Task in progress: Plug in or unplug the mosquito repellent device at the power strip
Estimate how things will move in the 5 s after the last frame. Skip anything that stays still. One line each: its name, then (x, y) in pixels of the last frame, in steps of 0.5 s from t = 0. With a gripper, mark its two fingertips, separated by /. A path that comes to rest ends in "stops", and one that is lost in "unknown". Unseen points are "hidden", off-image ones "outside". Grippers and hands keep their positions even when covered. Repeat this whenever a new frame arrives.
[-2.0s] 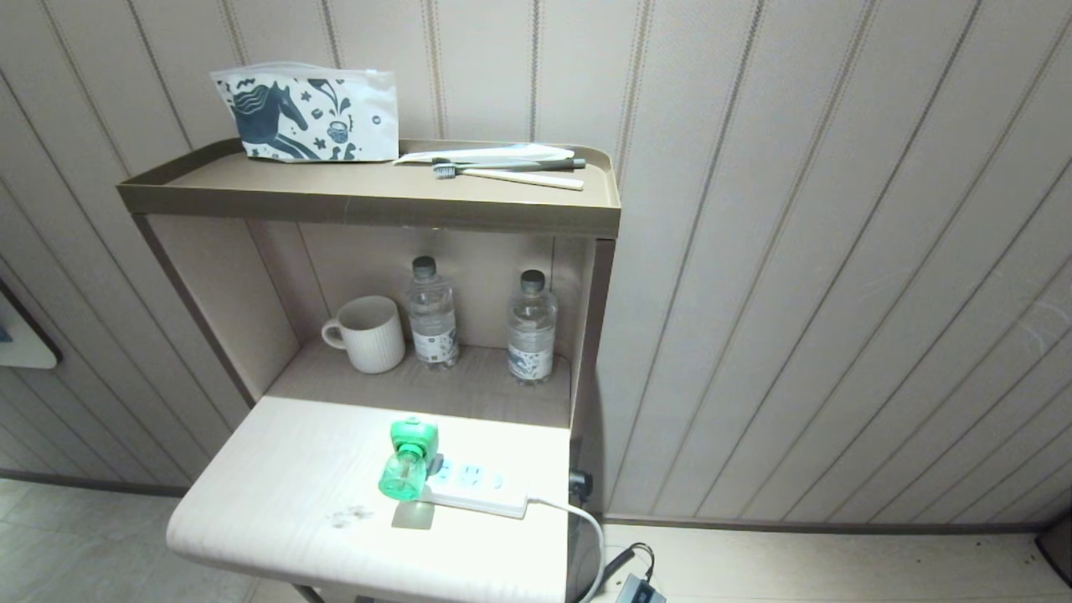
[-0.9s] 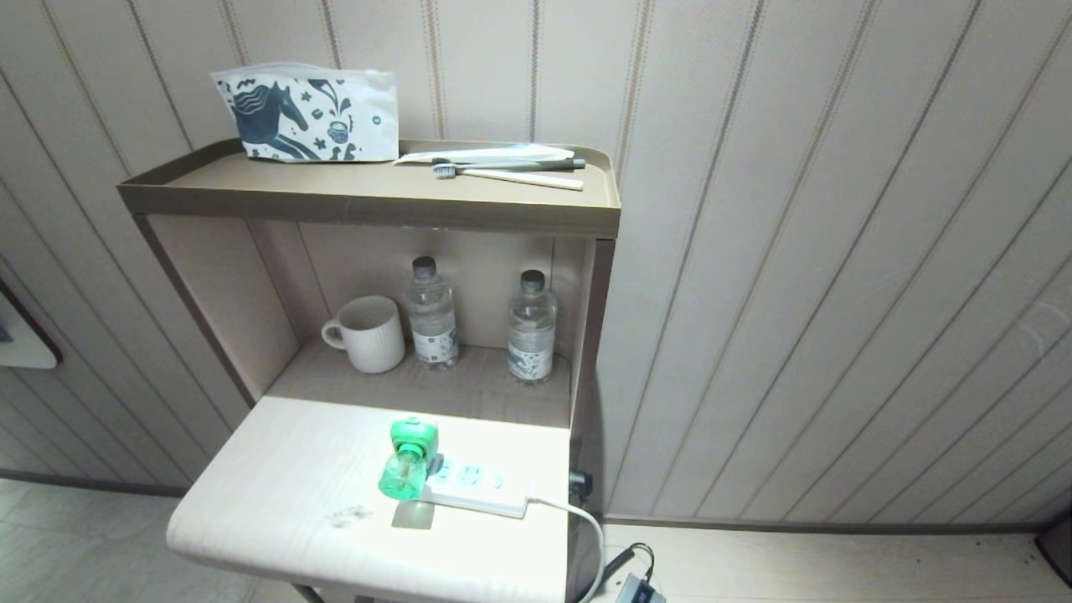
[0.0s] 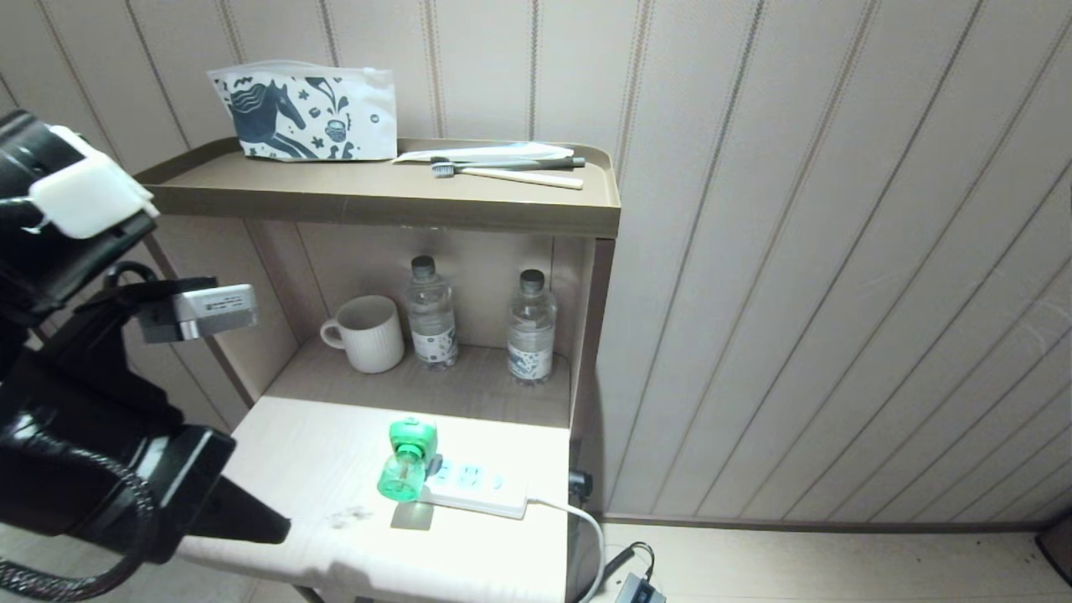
green and white mosquito repellent device: (409, 459) (409, 459) (409, 459) (409, 459) (409, 459) (408, 460) (405, 465) (400, 473) (397, 478) stops
white power strip: (462, 484) (462, 484) (462, 484) (462, 484) (462, 484) (462, 484) (461, 490) (459, 498) (458, 503) (457, 511) (456, 521)
robot's left gripper: (241, 525)/(284, 535) (331, 482)/(411, 495) (368, 464)/(450, 476) (372, 448)/(454, 454) (393, 455)/(443, 459) (396, 458)/(439, 462) (393, 460)/(437, 463) (392, 464)/(436, 468) (386, 471)/(431, 476) (387, 480)/(432, 485) (388, 482)/(433, 487)
robot's right gripper: outside outside outside outside outside outside outside (823, 362)/(826, 362) (558, 436)/(561, 435) (488, 485)/(490, 483) (484, 498)/(486, 497)

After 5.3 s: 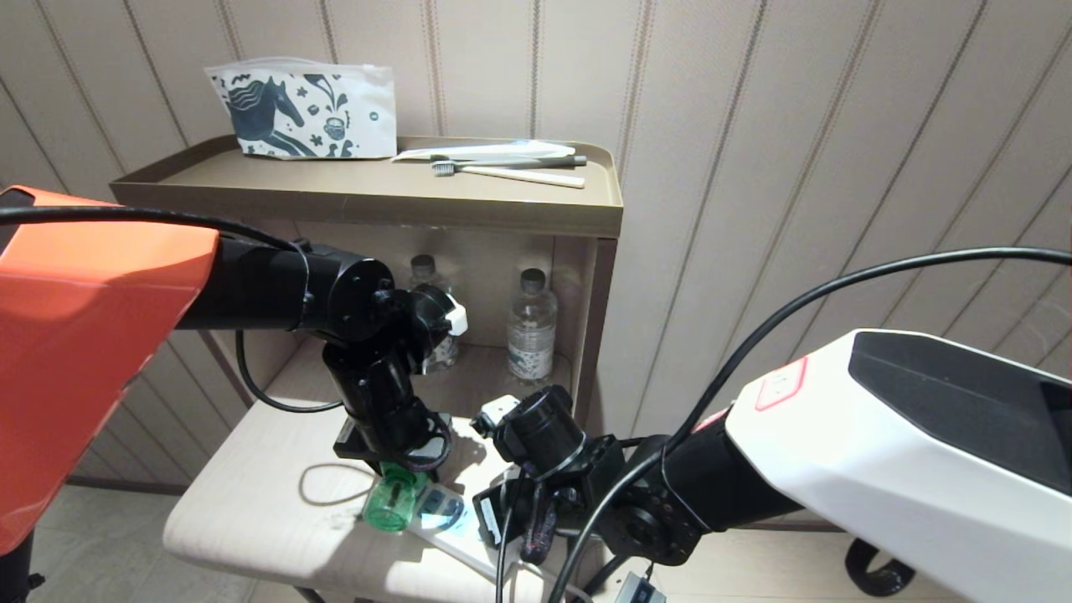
green and white mosquito repellent device: (399, 487) (401, 484) (414, 462) (415, 459) (417, 456) (417, 453) (415, 441) (404, 432) (330, 451) (256, 469) (192, 530)
white power strip: (456, 528) (456, 524) (467, 497) (470, 494) (472, 491) (470, 490) (464, 484) (461, 483) (467, 486) (472, 490) (474, 491)
robot's left gripper: (387, 482)/(432, 488) (389, 479)/(434, 484) (400, 460)/(444, 461) (404, 451)/(448, 450) (404, 454)/(448, 453) (405, 449)/(449, 448) (403, 439)/(448, 437) (392, 422)/(438, 420) (305, 419)/(360, 415) (236, 452)/(300, 446) (184, 495)/(251, 486)
robot's right gripper: (488, 515)/(490, 514) (499, 451)/(501, 450) (497, 434)/(500, 433) (496, 471)/(498, 470) (492, 503)/(494, 502) (492, 523)/(494, 522) (495, 532)/(497, 530) (496, 523)/(498, 522) (494, 500)/(496, 499) (492, 467)/(494, 465) (553, 391)/(556, 390)

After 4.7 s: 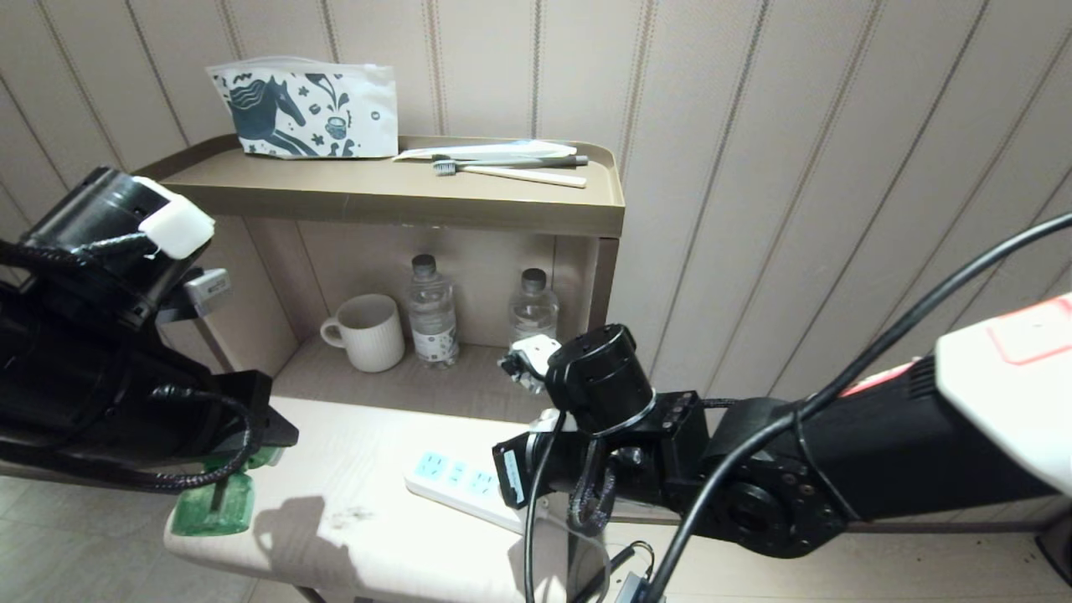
green and white mosquito repellent device: (231, 476) (185, 532) (166, 537) (153, 540) (166, 535) (180, 527) (208, 492) (198, 437) (194, 426) (192, 418) (183, 386)
white power strip: (474, 491) (474, 491) (474, 491) (474, 491) (474, 491) (474, 491) (474, 491) (474, 491) (474, 491) (471, 475) (464, 437)
robot's left gripper: (226, 454)/(290, 447) (159, 488)/(228, 477) (135, 500)/(205, 485) (134, 513)/(204, 499) (151, 510)/(218, 499) (169, 501)/(232, 492) (199, 470)/(256, 466) (188, 420)/(247, 414) (184, 403)/(245, 400) (180, 402)/(242, 399) (161, 363)/(227, 360)
robot's right gripper: (494, 457)/(496, 456) (637, 349)/(640, 348) outside outside outside outside outside stops

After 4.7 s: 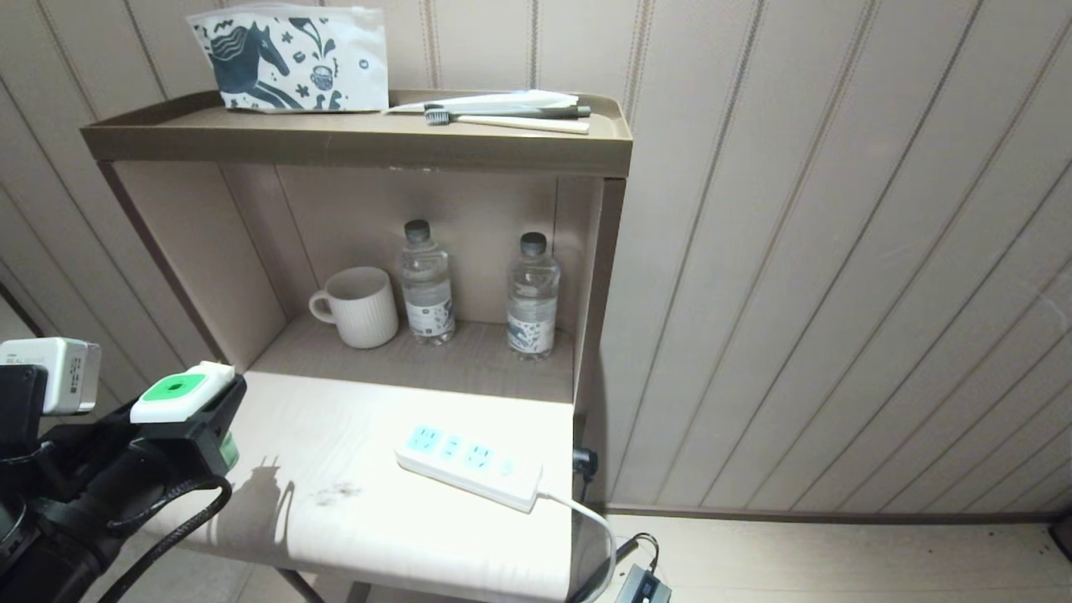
green and white mosquito repellent device: (191, 415) (180, 371) (183, 331) (208, 316) (232, 314) stops
white power strip: (469, 466) (462, 422) (457, 383) (456, 368) stops
robot's left gripper: (180, 397)/(242, 394) (158, 344)/(225, 340) (161, 311)/(228, 305) (189, 294)/(252, 287) (214, 296)/(273, 289) (213, 306)/(283, 300) (177, 293)/(277, 281) (103, 248)/(233, 235) outside/(46, 178) outside outside

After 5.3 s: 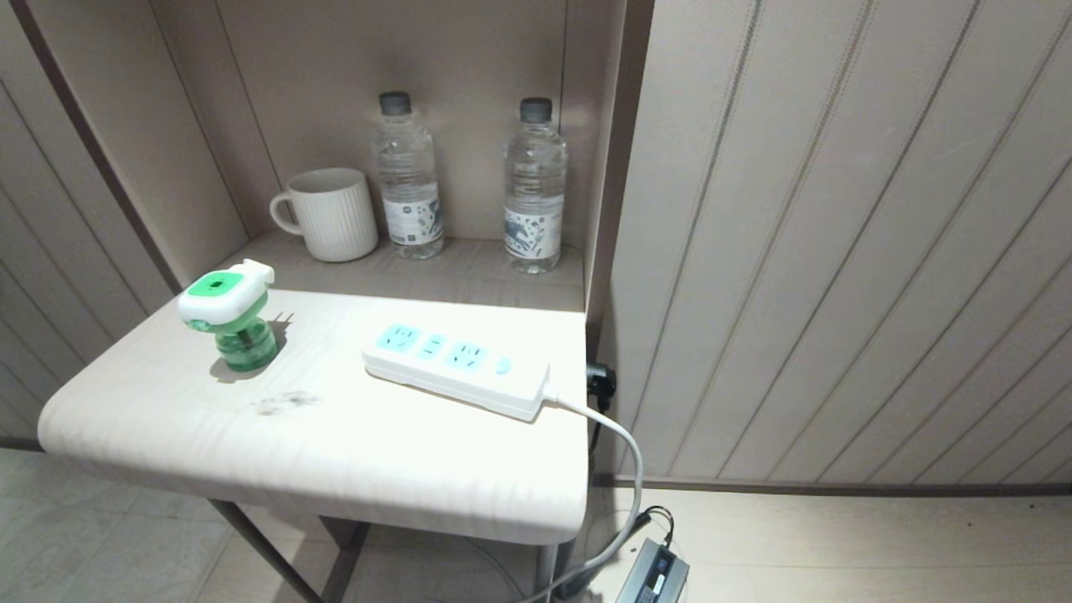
robot's left gripper: outside outside outside outside outside outside outside outside (63, 366)/(133, 378) (112, 316)/(223, 315) (130, 311)/(250, 309)

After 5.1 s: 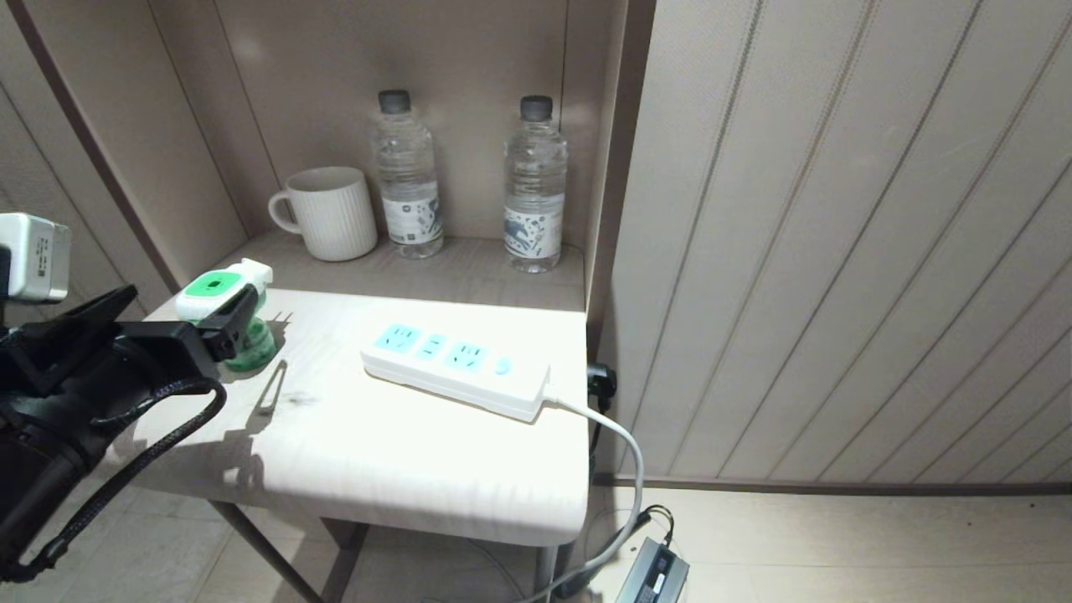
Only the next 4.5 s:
green and white mosquito repellent device: (233, 313) (233, 313) (233, 313) (233, 313) (233, 313) (233, 313) (226, 311) (156, 275) (52, 276) (18, 375)
robot's left gripper: (138, 305)/(258, 303) (161, 295)/(280, 293) (173, 290)/(291, 288) (174, 285)/(291, 283) (185, 279)/(300, 277) (214, 279)/(279, 278) (216, 285)/(277, 284) (155, 244)/(227, 246) (7, 199)/(104, 204) (15, 286)/(99, 289)

